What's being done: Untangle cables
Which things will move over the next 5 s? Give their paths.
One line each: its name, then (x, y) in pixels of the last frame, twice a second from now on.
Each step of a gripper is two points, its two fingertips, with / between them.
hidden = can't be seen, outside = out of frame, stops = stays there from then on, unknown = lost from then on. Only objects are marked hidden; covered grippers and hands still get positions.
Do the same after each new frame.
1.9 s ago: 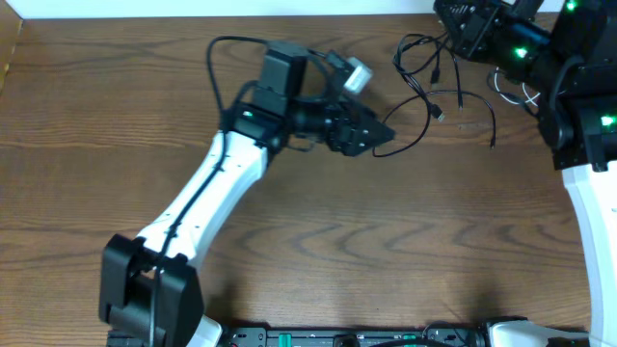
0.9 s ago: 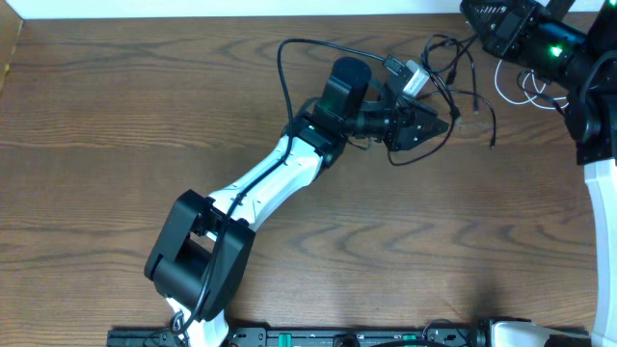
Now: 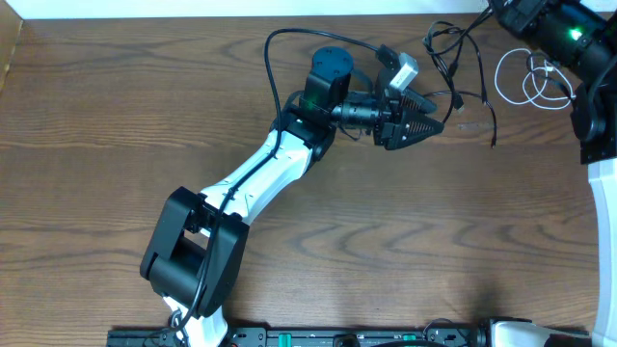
white cable: (533, 80) (533, 80) (533, 80) (533, 80) (533, 80) (535, 81) (545, 87) stops
black USB cable: (445, 93) (440, 89) (425, 95) (374, 111) (280, 105) (239, 122) (254, 116) (280, 118) (316, 123) (337, 117) (347, 106)
black USB cable: (458, 54) (454, 44) (446, 59) (454, 94) (461, 97) (527, 146) (536, 144) hidden (592, 181) (591, 188) (589, 200)
robot's left gripper: (436, 107)/(443, 125) (448, 103)/(454, 111) (412, 104)/(413, 104) (325, 101)/(326, 101) (229, 60)/(230, 60) (220, 60)/(221, 59) (246, 66)/(248, 66) (286, 77)/(287, 77) (335, 88)/(336, 89) (376, 107)/(377, 108) (385, 62)/(386, 63)
robot's right gripper: outside outside (494, 32)/(494, 32) (521, 86)/(521, 86) (542, 100)/(542, 100) (541, 100)/(541, 100) (610, 55)/(610, 55) outside outside (578, 76)/(611, 99) (458, 79)/(486, 77)

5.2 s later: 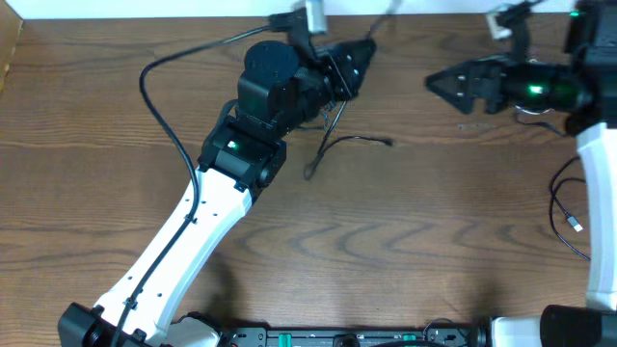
black USB cable: (351, 101) (342, 102) (334, 100) (331, 98) (338, 85) (379, 54) (489, 65) (600, 75) (592, 93) (552, 80) (543, 76)
robot's left gripper: (366, 42)/(368, 42) (340, 25)/(341, 24) (308, 15)/(309, 14) (306, 15)/(306, 13) (305, 22)/(306, 20) (285, 78)/(313, 53) (274, 101)/(311, 84) (272, 103)/(310, 87) (275, 108)/(312, 93) (270, 114)/(315, 96) (270, 114)/(315, 96)
robot's right gripper: (421, 81)/(447, 72) (342, 92)/(358, 76) (339, 85)/(350, 71) (319, 92)/(326, 82) (316, 83)/(316, 83) (394, 33)/(394, 33) outside outside outside outside (554, 79)/(615, 90)

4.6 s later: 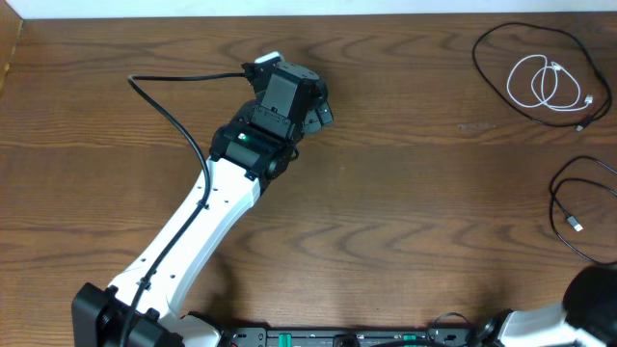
robot's left gripper: (270, 114)/(315, 96) (270, 114)/(315, 96) (270, 114)/(315, 96) (270, 114)/(315, 96) (270, 114)/(315, 96) (270, 114)/(315, 96) (270, 114)/(315, 96) (270, 114)/(315, 96) (269, 116)/(315, 98) (240, 110)/(286, 91) (180, 146)/(226, 135)
robot's right gripper: outside (543, 112)/(604, 122) (536, 153)/(603, 159) (500, 159)/(570, 139) (471, 174)/(536, 156) (454, 194)/(513, 178) (446, 203)/(500, 186) stops

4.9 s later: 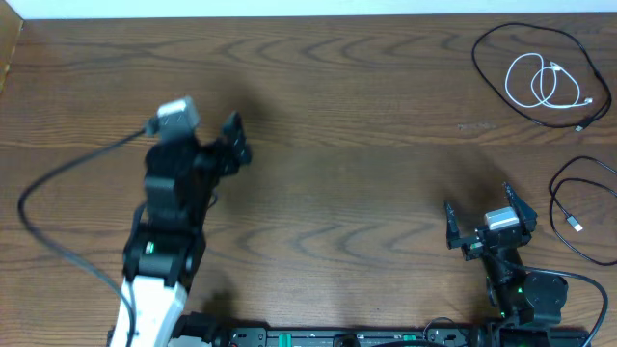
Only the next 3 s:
robot's left gripper: (190, 131)/(236, 118) (176, 180)/(222, 175) (181, 196)/(227, 194) (175, 198)/(223, 195) stops

